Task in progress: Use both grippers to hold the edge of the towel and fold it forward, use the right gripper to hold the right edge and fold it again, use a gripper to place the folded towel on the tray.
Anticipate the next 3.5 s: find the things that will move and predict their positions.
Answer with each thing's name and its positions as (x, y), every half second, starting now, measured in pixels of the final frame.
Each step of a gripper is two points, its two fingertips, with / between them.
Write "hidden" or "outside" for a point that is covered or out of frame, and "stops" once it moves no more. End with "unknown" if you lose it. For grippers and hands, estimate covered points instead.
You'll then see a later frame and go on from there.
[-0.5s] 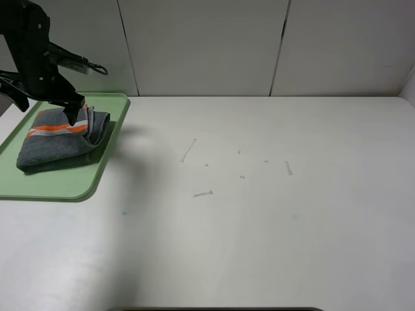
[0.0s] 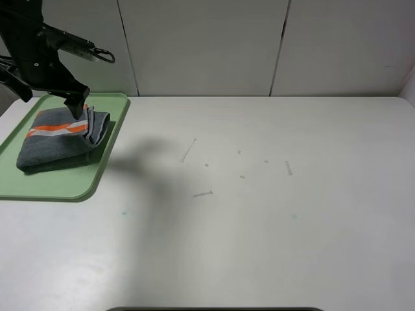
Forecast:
left gripper: (27, 101)/(77, 119) (13, 104)/(45, 116) (0, 107)/(16, 113) outside outside outside outside outside

